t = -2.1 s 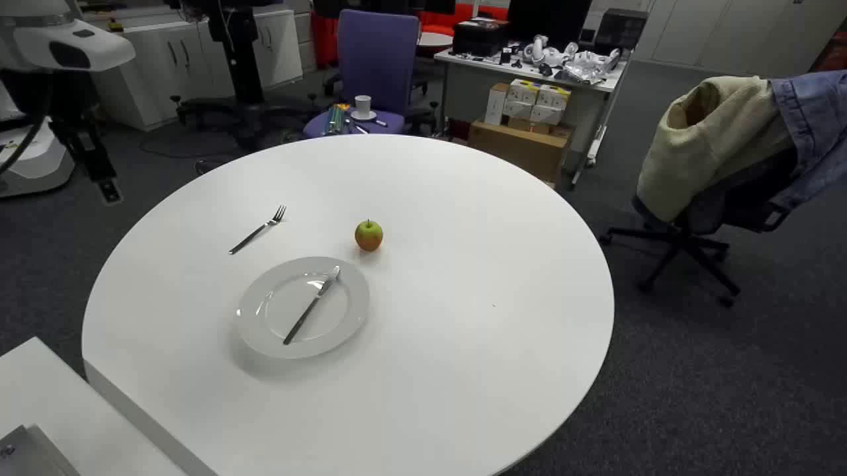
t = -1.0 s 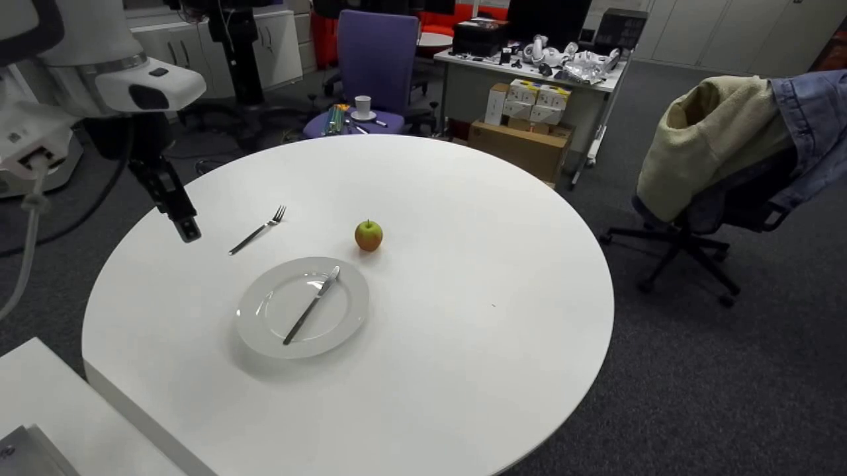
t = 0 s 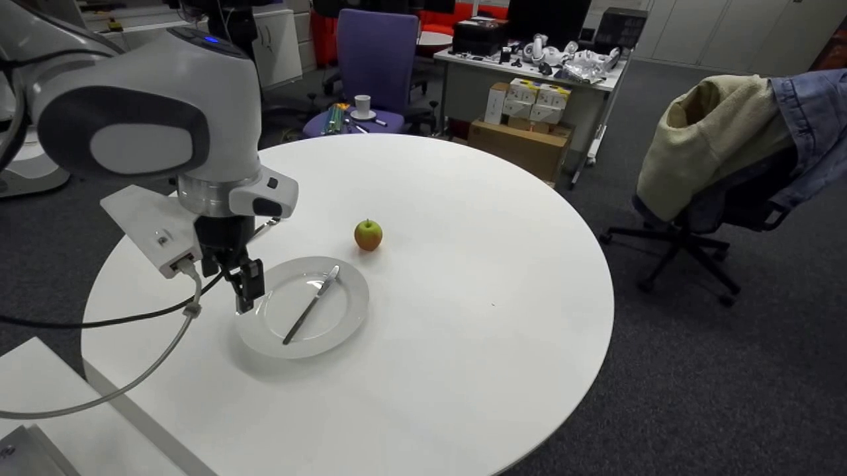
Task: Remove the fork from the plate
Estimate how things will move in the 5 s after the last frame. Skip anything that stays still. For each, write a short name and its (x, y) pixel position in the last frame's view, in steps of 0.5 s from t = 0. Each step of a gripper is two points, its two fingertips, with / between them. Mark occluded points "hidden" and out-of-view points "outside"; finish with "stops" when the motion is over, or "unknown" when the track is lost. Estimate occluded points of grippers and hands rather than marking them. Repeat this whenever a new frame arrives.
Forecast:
gripper: (246, 311)/(214, 278) (256, 310)/(224, 279) (304, 309)/(275, 284) (326, 304)/(297, 282) (317, 306)/(289, 283) (315, 320)/(285, 298) (318, 320)/(290, 302) (313, 319)/(303, 312) (313, 319)/(307, 315) (323, 324)/(299, 308) (327, 319)/(295, 298)

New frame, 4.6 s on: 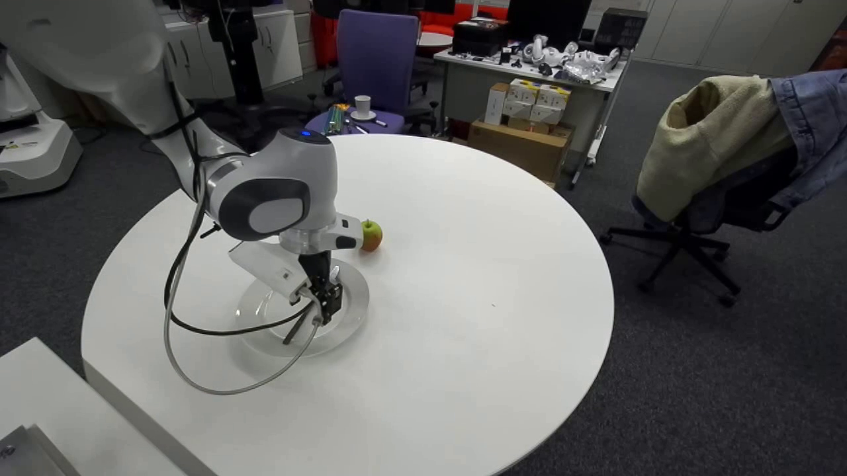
silver table knife: (312, 304) (312, 304) (315, 304) (317, 304) (319, 300) (309, 263) (282, 219) (281, 225) (286, 234) (281, 232) (277, 230)
gripper: (324, 323)/(297, 306) (327, 319)/(295, 298) (328, 324)/(298, 306) (324, 315)/(312, 308) (320, 312)/(317, 309) (315, 268)/(312, 266) (278, 218)/(275, 216) (285, 235)/(282, 233) (288, 241)/(285, 240) (284, 236)/(280, 234) (279, 237)/(276, 236)

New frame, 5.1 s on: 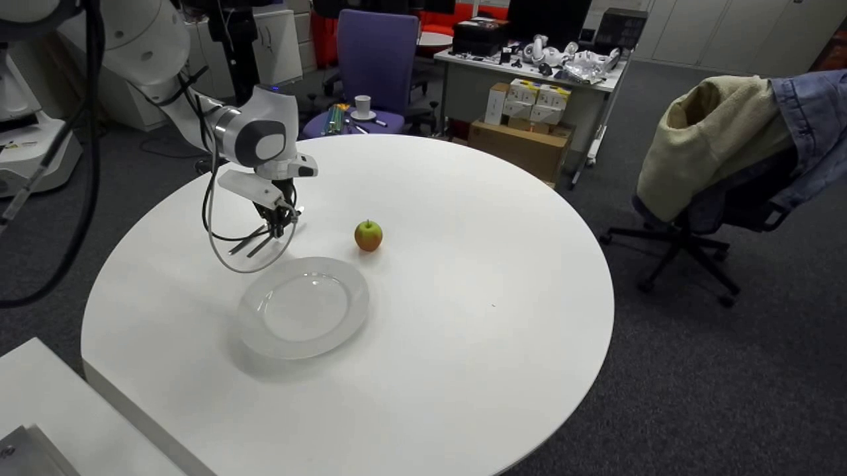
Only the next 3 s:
gripper: (279, 237)/(275, 236) (279, 240)/(276, 238) (279, 241)/(276, 239) (286, 243)/(269, 234) (292, 219)/(266, 206) (272, 196)/(245, 180) (241, 215)/(209, 200)

